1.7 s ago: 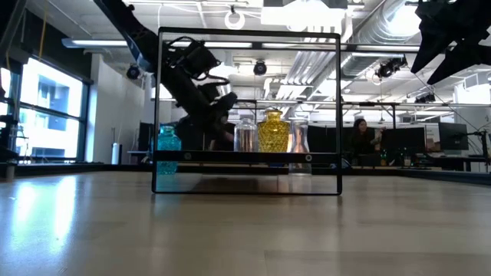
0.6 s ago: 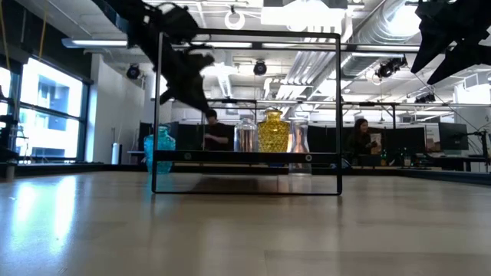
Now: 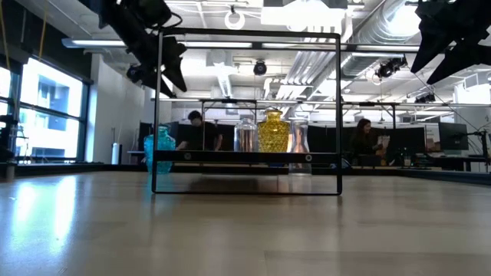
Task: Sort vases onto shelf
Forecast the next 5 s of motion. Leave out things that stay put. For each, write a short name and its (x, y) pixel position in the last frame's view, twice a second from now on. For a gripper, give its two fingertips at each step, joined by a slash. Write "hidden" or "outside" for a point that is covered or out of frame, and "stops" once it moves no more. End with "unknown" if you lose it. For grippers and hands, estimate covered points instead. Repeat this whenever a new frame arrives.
blue embossed glass vase: (160, 150) (160, 150) (160, 150) (160, 150) (160, 150) (160, 150) (160, 150) (162, 150) (166, 150) (170, 150) (172, 150)
robot's left gripper: (174, 95)/(186, 90) (165, 103)/(177, 99) (151, 110)/(165, 107) (154, 109)/(166, 108) (156, 112)/(168, 109) (155, 121)/(167, 118) (154, 132)/(166, 129) (158, 133)/(169, 131) (157, 133)/(164, 132) (154, 133)/(157, 133) (147, 124)/(155, 123)

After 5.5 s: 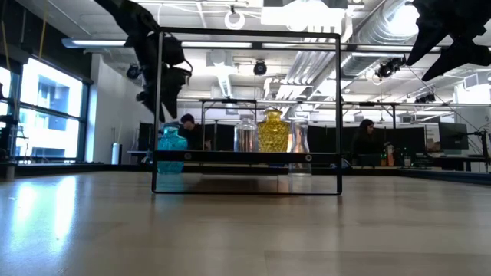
blue embossed glass vase: (172, 150) (172, 150) (172, 150) (172, 150) (173, 150) (172, 149) (168, 142) (173, 115) (197, 94) (218, 89) (244, 81)
robot's left gripper: (164, 120)/(174, 117) (167, 126)/(177, 124) (169, 127)/(179, 126) (170, 133)/(180, 131) (169, 133)/(177, 132) (170, 133)/(176, 132) (165, 128)/(172, 128) (166, 97)/(173, 93) (189, 79)/(194, 70) (209, 78)/(213, 66) (243, 60)/(247, 47)

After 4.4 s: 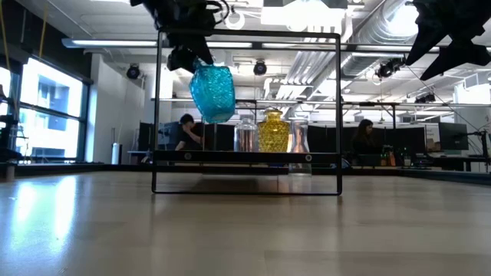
blue embossed glass vase: (213, 90) (239, 82) (258, 84) (262, 98) (266, 102) (270, 105) (274, 111) (276, 117) stops
robot's left gripper: (206, 76)/(211, 65) (237, 65)/(240, 51) (251, 77)/(254, 66) (258, 88)/(260, 78) (265, 86)/(266, 76) (270, 84)/(272, 75) (269, 88)/(271, 79) (272, 100)/(274, 92) (272, 102)/(275, 94) (271, 101)/(274, 91) (272, 90)/(275, 78)

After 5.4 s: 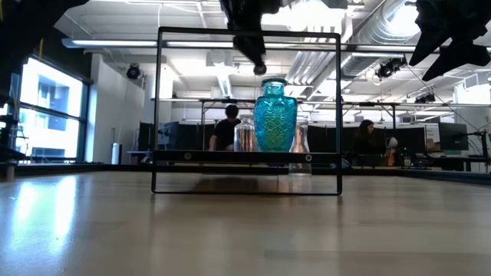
blue embossed glass vase: (275, 117) (275, 117) (275, 117) (275, 117) (275, 117) (275, 117) (278, 118) (280, 119) (282, 119) stops
robot's left gripper: (260, 65)/(262, 55) (255, 10)/(255, 6) (267, 34)/(267, 34) (277, 41)/(277, 41) (280, 71)/(280, 71) (268, 91)/(268, 91) (268, 104)/(268, 104) (268, 117)/(268, 117) (266, 111)/(266, 111) (284, 101)/(284, 101) (254, 65)/(254, 65)
robot's right gripper: (410, 68)/(423, 82) (410, 68)/(423, 82) (412, 69)/(424, 83) (422, 76)/(433, 87) (423, 76)/(433, 87) (423, 76)/(433, 87) (424, 76)/(433, 87) (424, 76)/(433, 87) (424, 76)/(433, 87) (427, 76)/(436, 88) (429, 76)/(438, 88)

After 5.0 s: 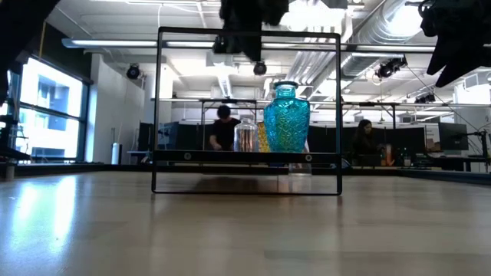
robot's left gripper: (254, 65)/(254, 65) outside outside outside stops
robot's right gripper: (429, 76)/(438, 88) (415, 68)/(424, 81) (354, 55)/(355, 56) (309, 46)/(309, 46) (294, 58)/(294, 58) (285, 85)/(285, 85) (293, 100)/(293, 100) (295, 108)/(295, 108) (290, 106)/(290, 106) stops

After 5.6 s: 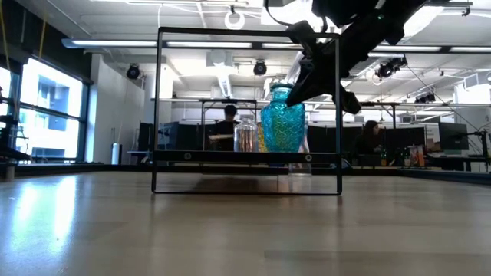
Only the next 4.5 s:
blue tapered glass vase: hidden hidden hidden hidden hidden hidden hidden hidden (488, 130) (419, 78)
robot's right gripper: (285, 105)/(285, 105) (272, 106)/(272, 106) (292, 78)/(292, 78) (419, 23)/(419, 24) (474, 52)/outside outside outside outside outside (436, 55)/(442, 58)

